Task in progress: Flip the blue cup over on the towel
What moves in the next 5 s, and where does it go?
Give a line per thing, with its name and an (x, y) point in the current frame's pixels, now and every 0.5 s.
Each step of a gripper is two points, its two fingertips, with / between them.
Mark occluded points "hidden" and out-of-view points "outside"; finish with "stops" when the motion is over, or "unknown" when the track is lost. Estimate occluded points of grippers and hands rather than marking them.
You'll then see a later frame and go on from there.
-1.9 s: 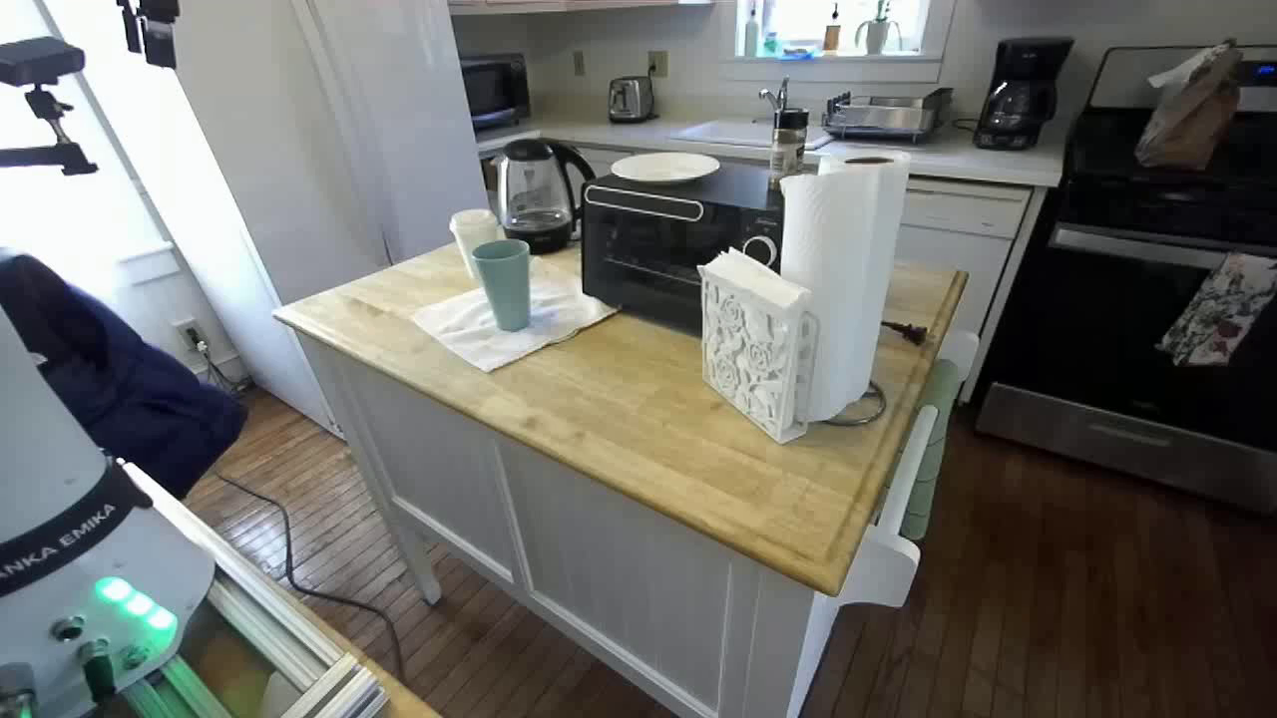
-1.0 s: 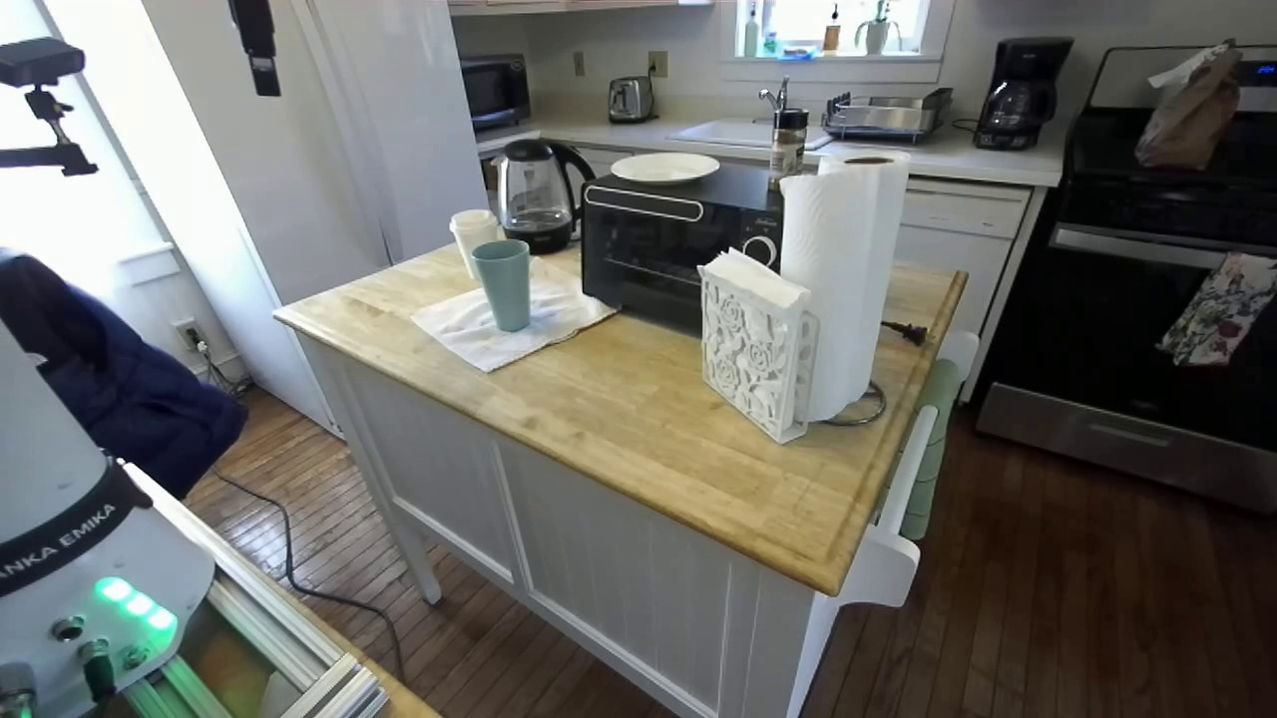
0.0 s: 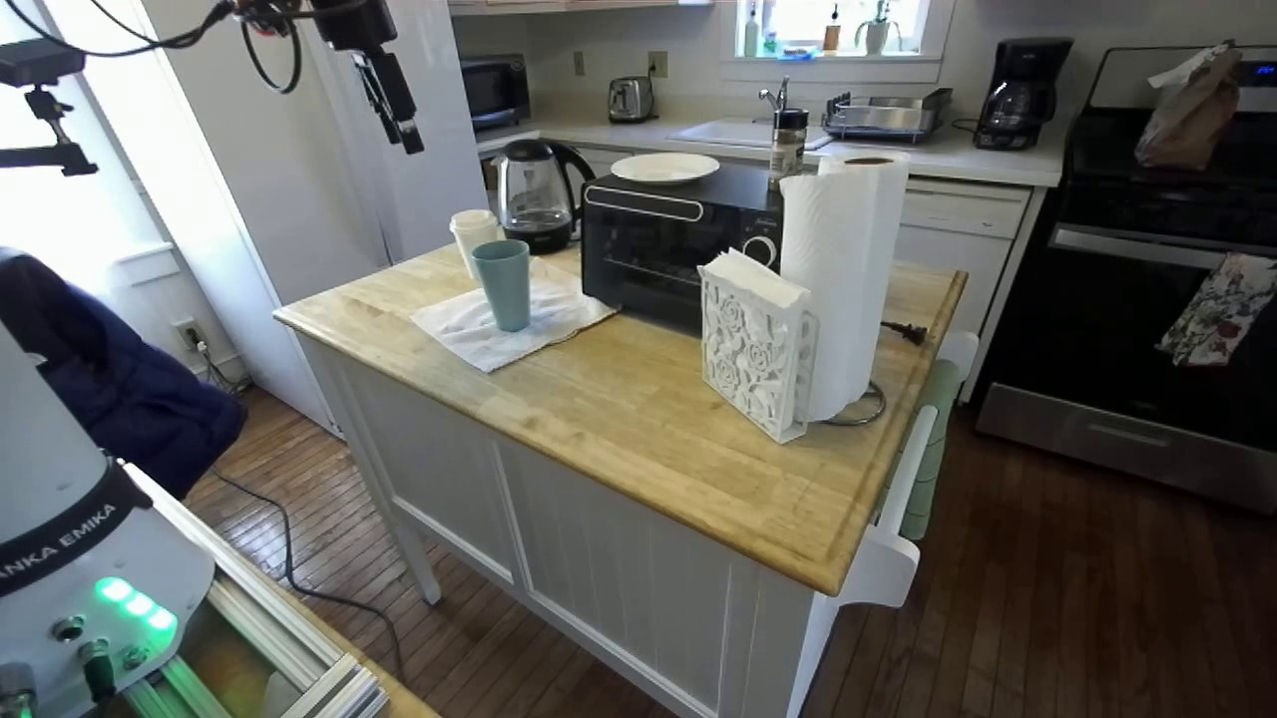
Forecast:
blue cup: (505, 285) (505, 285) (505, 285) (505, 285) (505, 285) (503, 287) (494, 293) (491, 300) (491, 307) (491, 312) (499, 318)
gripper: (416, 150)/(401, 141) (463, 185)/(441, 181) (475, 195)/(452, 190) (506, 246)/(482, 235) (513, 275)/(492, 259) (524, 293)/(507, 279) (513, 304)/(500, 296) (509, 310)/(496, 306) (511, 317)/(497, 320) (511, 331)/(497, 336) (517, 342)/(504, 346)

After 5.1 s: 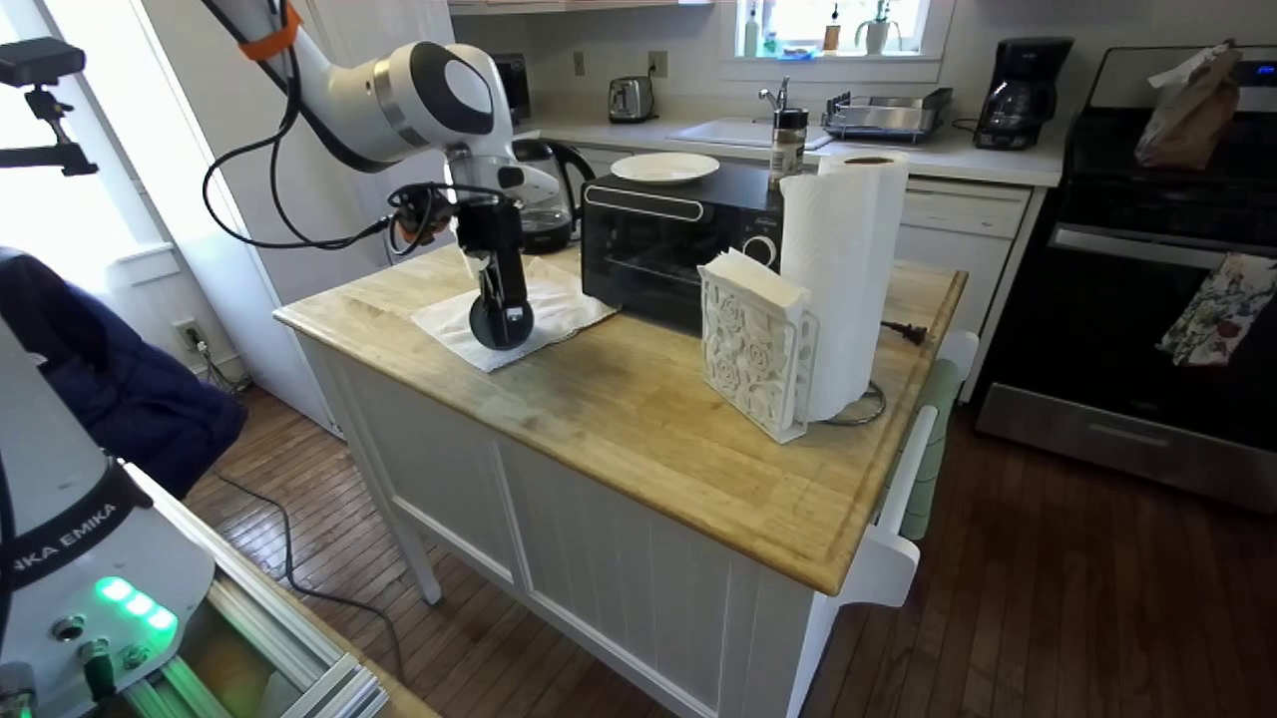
gripper: (519, 340)/(506, 344) (527, 330)/(514, 334) (524, 334)/(512, 340) (535, 317)/(518, 322) (526, 279)/(492, 277) (516, 281)/(469, 281) (522, 289)/(471, 292) (531, 301)/(477, 308) (539, 318)/(484, 327) (541, 328)/(486, 336) (539, 332)/(491, 338)

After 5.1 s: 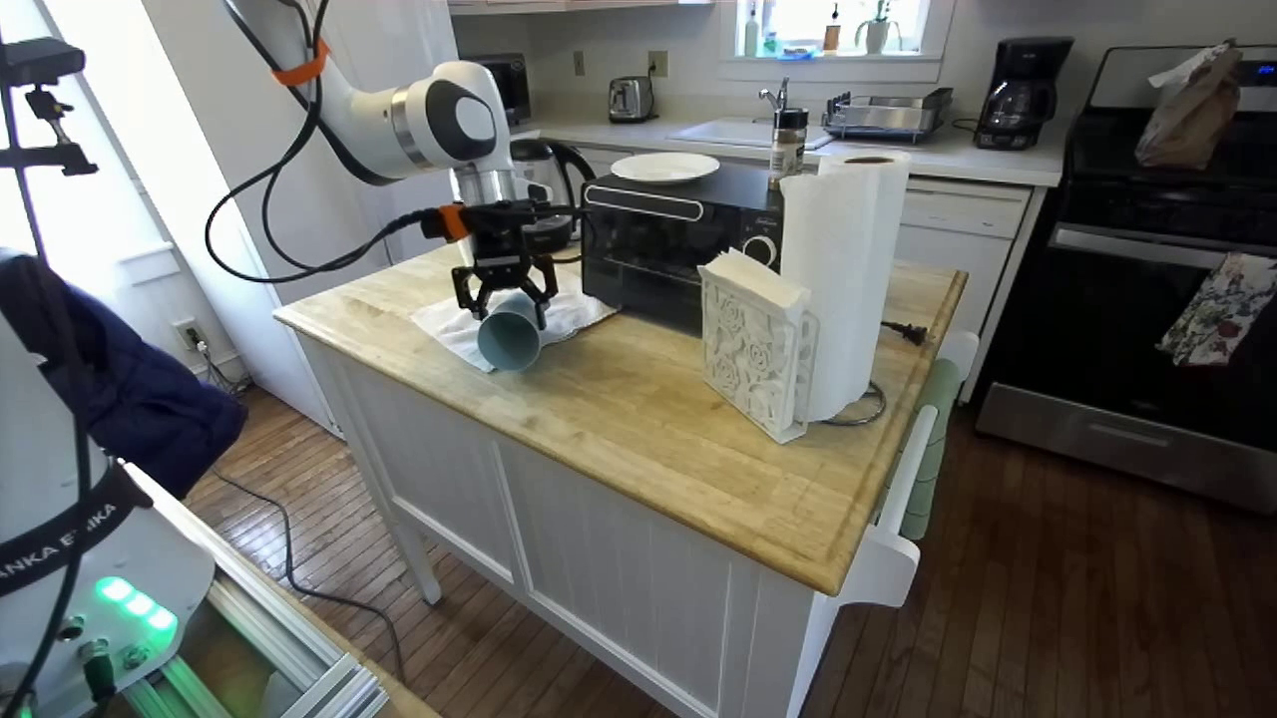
blue cup: (511, 331) (505, 301) (500, 289) (508, 275) (523, 271) (525, 278) (528, 283) (536, 277) (537, 280) (533, 286) (528, 289)
gripper: (541, 328)/(493, 335) (540, 297)/(494, 302) (522, 293)/(488, 293) (520, 283)/(498, 276) (540, 278)/(528, 268) (525, 291)/(522, 276) (527, 299)/(531, 279) (535, 292)/(541, 271) stops

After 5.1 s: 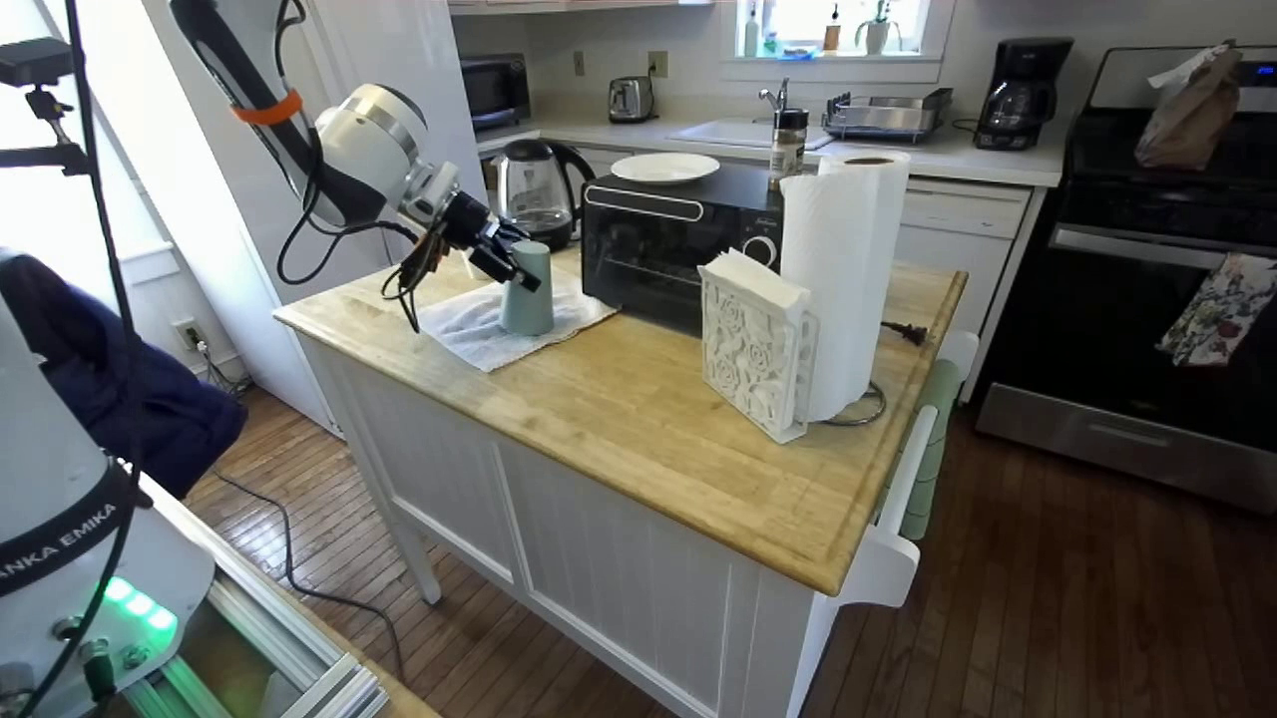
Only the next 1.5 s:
gripper: (537, 285)/(545, 262) (526, 251)/(536, 232) (523, 214)/(531, 202) (510, 206)/(512, 200)

